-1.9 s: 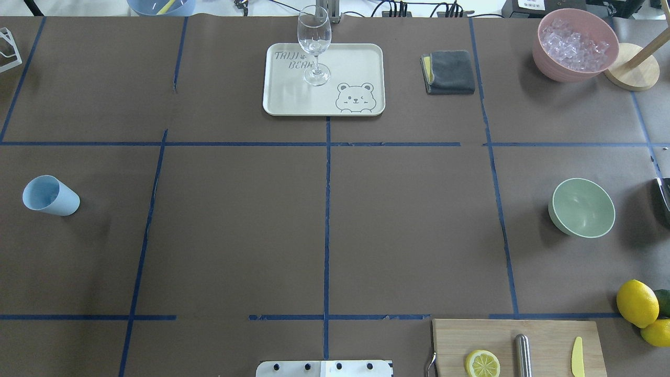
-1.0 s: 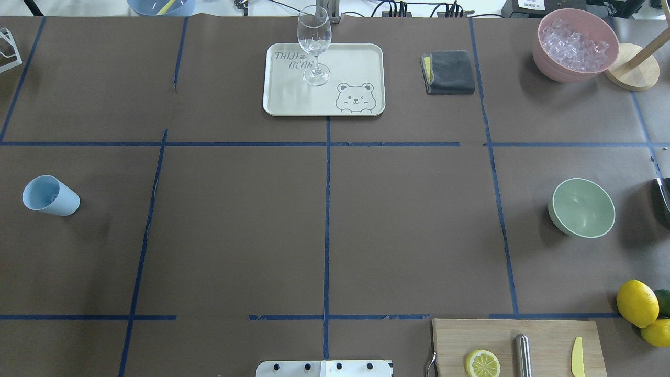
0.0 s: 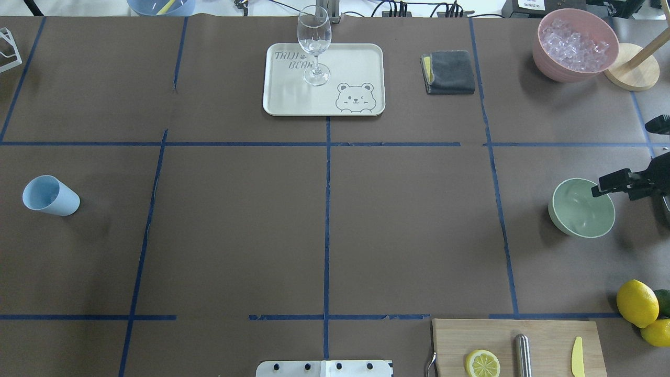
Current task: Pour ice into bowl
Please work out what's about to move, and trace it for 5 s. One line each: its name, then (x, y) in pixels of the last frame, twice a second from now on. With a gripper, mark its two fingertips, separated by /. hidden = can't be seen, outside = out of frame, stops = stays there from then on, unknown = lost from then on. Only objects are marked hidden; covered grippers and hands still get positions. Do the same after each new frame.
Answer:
green bowl: (582, 207) (581, 207) (579, 207) (569, 200) (491, 176) (383, 174) (296, 187) (270, 194) stops
robot's left gripper: outside outside outside outside outside outside outside outside outside outside outside/(25, 174)
robot's right gripper: (594, 193)/(629, 196) (590, 207)/(620, 210) (596, 212)/(606, 213) (586, 204)/(588, 205) (521, 187)/(522, 188) (409, 185)/(411, 185) (320, 199)/(322, 200) (298, 206)/(300, 207) (282, 193)/(312, 205) (330, 145)/(369, 167) (366, 139)/(405, 156)

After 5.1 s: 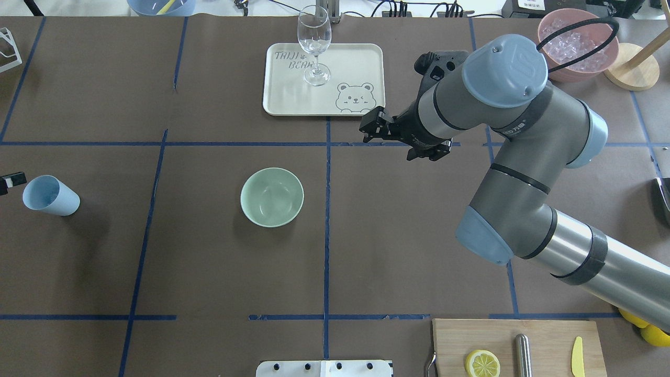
light blue cup: (51, 196) (51, 196) (51, 196) (51, 196) (51, 195) (51, 195) (55, 194) (57, 193) (57, 192) (63, 187) (84, 181)
robot's left gripper: (0, 177)/(29, 180) outside/(31, 196) (5, 214)/(40, 218) (13, 215)/(49, 218) (40, 210)/(76, 213) (35, 203)/(74, 207) (44, 198)/(82, 201) (42, 190)/(81, 192) (46, 184)/(85, 185) (51, 180)/(88, 182) (83, 169)/(111, 174)

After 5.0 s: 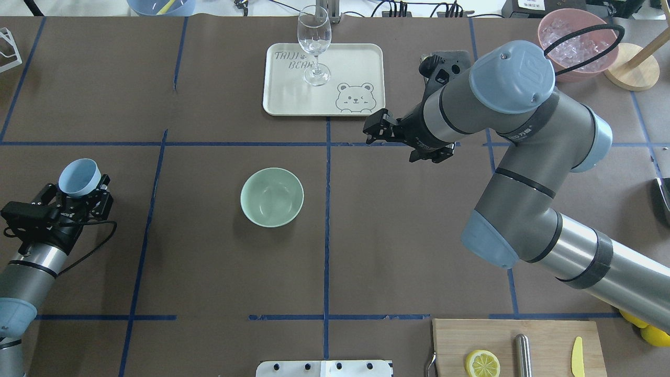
light blue cup: (83, 181) (126, 172) (184, 181) (218, 186) (235, 187) (234, 185) (232, 182) (232, 176) (220, 181) (204, 181) (137, 185)
small batch of ice cubes: hidden (126, 180) (180, 188) (210, 190) hidden hidden (276, 202) stops
robot's left gripper: (81, 170)/(110, 175) (123, 155)/(153, 169) (180, 161)/(207, 180) (228, 166)/(247, 188) (236, 164)/(239, 186) (240, 165)/(235, 186) (247, 163)/(235, 182) (246, 156)/(235, 176) (223, 161)/(231, 185) (187, 166)/(214, 183) (132, 176)/(160, 182)
robot's right gripper: (370, 141)/(409, 157) (372, 140)/(412, 156) (383, 136)/(422, 153) (394, 127)/(432, 145) (394, 126)/(432, 145) (395, 127)/(433, 146) (395, 128)/(433, 147) (395, 129)/(433, 148) (395, 128)/(432, 147) (394, 129)/(432, 148) (404, 125)/(442, 144)

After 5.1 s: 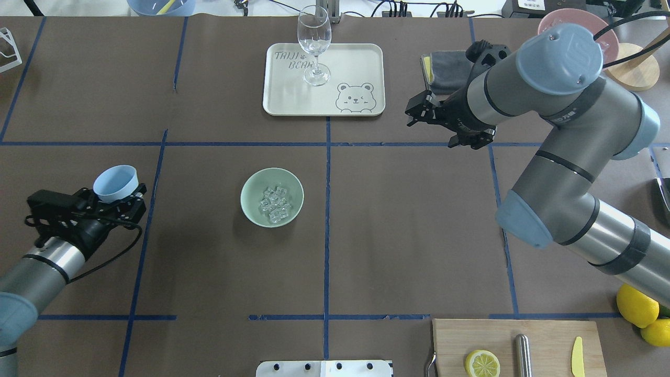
light blue cup: (118, 186) (77, 185) (39, 183) (45, 185) (49, 187) (49, 192) (49, 196) stops
robot's left gripper: (109, 180)/(137, 186) (36, 183)/(65, 187) (38, 174)/(66, 175) (44, 176)/(72, 177) (46, 178)/(74, 179) (46, 182)/(75, 183) (43, 190)/(80, 193) (40, 204)/(79, 210) (29, 221)/(65, 231) (4, 242)/(38, 260) outside
robot's right gripper: (414, 123)/(451, 142) (467, 117)/(504, 135) (492, 118)/(530, 135) (492, 118)/(530, 136) (491, 118)/(529, 135) (490, 117)/(528, 135) (489, 116)/(527, 134) (487, 115)/(525, 133) (484, 113)/(522, 132) (484, 113)/(522, 132) (447, 120)/(485, 142)

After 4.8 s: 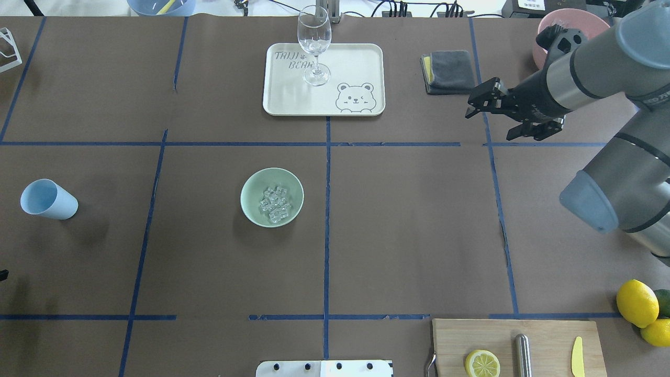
green bowl: (272, 197) (272, 197) (272, 197) (272, 197) (272, 197) (272, 197) (266, 201) (281, 190) (375, 183) (505, 189) (558, 200)
small batch of ice cubes: (274, 203) (274, 203) (274, 203) (274, 203) (274, 203) (274, 203) (269, 208) (282, 199) (370, 192) (493, 199) (546, 210)
robot's left gripper: outside/(7, 272) outside outside outside outside stops
robot's right gripper: (467, 116)/(505, 136) (397, 140)/(435, 162) (320, 175)/(358, 199) (267, 185)/(303, 205) (274, 197)/(311, 209) (281, 207)/(312, 215) (293, 211)/(297, 212) (325, 196)/(327, 197) (437, 189)/(440, 189) (550, 202)/(553, 202) (586, 209)/(588, 210)

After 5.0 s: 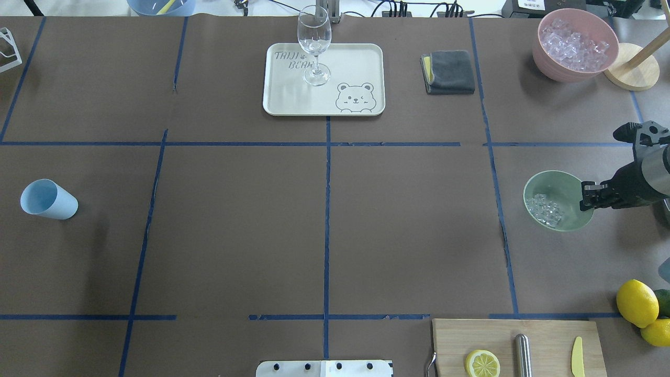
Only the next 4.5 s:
robot's right gripper: (585, 209)/(587, 210) (586, 213)/(588, 213) (587, 210)/(598, 212) (613, 181)/(650, 189) outside outside outside outside outside outside

